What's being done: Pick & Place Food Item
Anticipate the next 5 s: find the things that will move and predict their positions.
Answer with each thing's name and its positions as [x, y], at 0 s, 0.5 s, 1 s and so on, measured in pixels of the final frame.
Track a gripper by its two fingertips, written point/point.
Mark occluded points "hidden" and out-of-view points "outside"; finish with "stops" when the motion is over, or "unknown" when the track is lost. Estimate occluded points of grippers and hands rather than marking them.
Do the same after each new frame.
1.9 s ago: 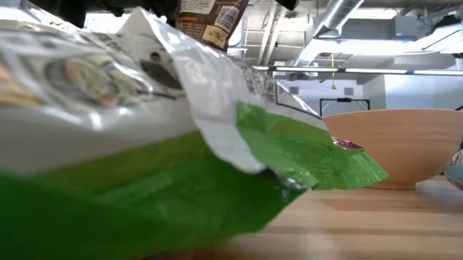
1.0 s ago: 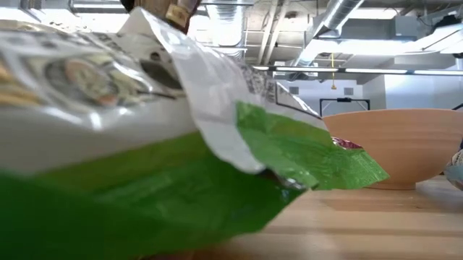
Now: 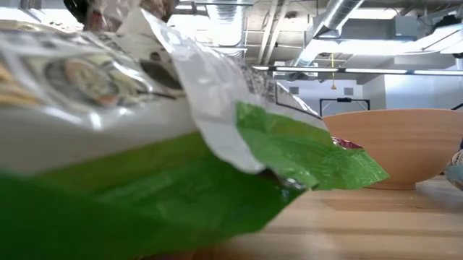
brown snack packet: [129, 16] [135, 26] [114, 24] [113, 29] [113, 33] [112, 33] [95, 31] [87, 31] [73, 39] [65, 44] hidden
robot's left gripper: outside [142, 3]/[142, 3] outside [119, 13]/[119, 13] [119, 13]/[119, 13] [120, 8]/[120, 8] [108, 12]/[108, 12] [100, 24]/[100, 24] [95, 49]/[95, 49] [83, 54]/[83, 54] [84, 57]/[81, 55]

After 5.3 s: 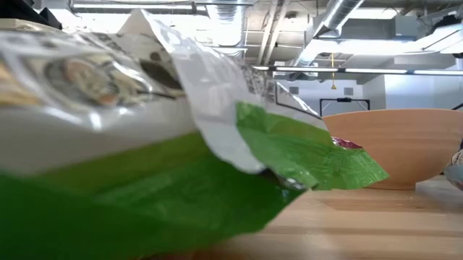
robot's left gripper: [85, 58]/[79, 53] [89, 24]/[82, 14] [107, 6]/outside outside outside outside outside outside outside stops

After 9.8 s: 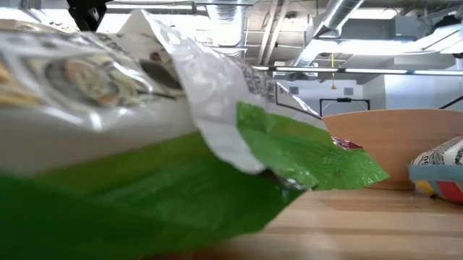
blue ramen noodle packet: [452, 170] [451, 170] [451, 170] [450, 170] [449, 170] [450, 169] [453, 169] [457, 144] [461, 100] [430, 43] [318, 22]

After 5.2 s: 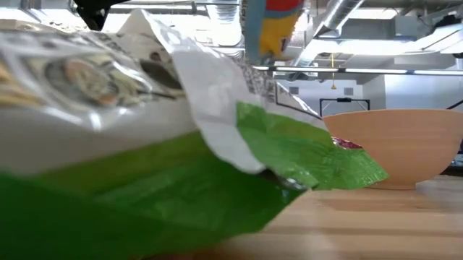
blue ramen noodle packet: [273, 13] [254, 22] [235, 32] [223, 37] [225, 36] [224, 35] [222, 36] [224, 35] [221, 38] [219, 40] [215, 47]
robot's left gripper: outside outside [176, 36]/[175, 25] [191, 48]/[193, 34] [192, 45]/[194, 30] [193, 44]/[193, 29] [194, 40]/[194, 26] [194, 36]/[194, 29] [194, 34]/[194, 32] stops
robot's right gripper: outside outside [247, 17]/[247, 17] [237, 15]/[237, 15] [233, 10]/[233, 10] [232, 9]/[232, 9] [230, 12]/[230, 12] [230, 12]/[230, 12] [232, 12]/[232, 12] [228, 9]/[235, 18] [250, 15]/[255, 24]

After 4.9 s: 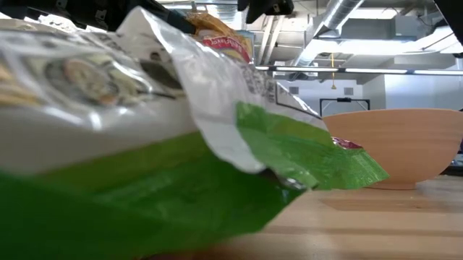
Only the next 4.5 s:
blue ramen noodle packet: [216, 46] [215, 48] [215, 48] [215, 48] [215, 48] [215, 48] [214, 51] [213, 54] [211, 59] hidden
robot's left gripper: [194, 33]/[194, 33] [194, 34]/[194, 33] [194, 33]/[194, 33] [194, 33]/[194, 32] [194, 33]/[194, 33] [194, 33]/[194, 33] [193, 36]/[193, 35] [193, 39]/[193, 39] [192, 43]/[192, 43] [198, 59]/[198, 59]
robot's right gripper: [243, 13]/[249, 24] outside outside outside outside outside outside outside outside outside

